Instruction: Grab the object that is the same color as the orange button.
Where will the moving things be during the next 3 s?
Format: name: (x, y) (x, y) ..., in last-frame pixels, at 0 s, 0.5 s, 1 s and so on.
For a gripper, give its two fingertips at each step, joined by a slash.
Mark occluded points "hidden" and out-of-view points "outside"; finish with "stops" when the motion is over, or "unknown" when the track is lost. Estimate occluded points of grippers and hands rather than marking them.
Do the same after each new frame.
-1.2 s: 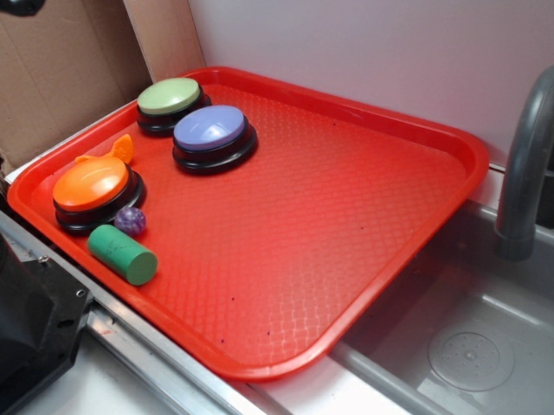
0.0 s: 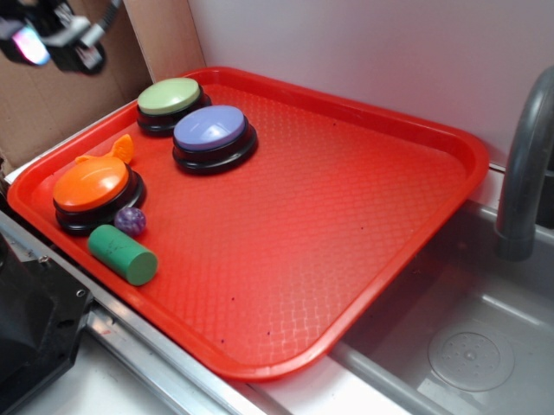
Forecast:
orange toy fish: (103, 158) (103, 158) (103, 158) (103, 158) (103, 158) (98, 156) (87, 145)
robot's right gripper: (47, 69)/(93, 76) (81, 106)/(123, 116) (91, 131)/(135, 142) (92, 145)/(137, 156) (92, 156)/(132, 165) (104, 158)/(126, 163) (86, 123)/(111, 125)

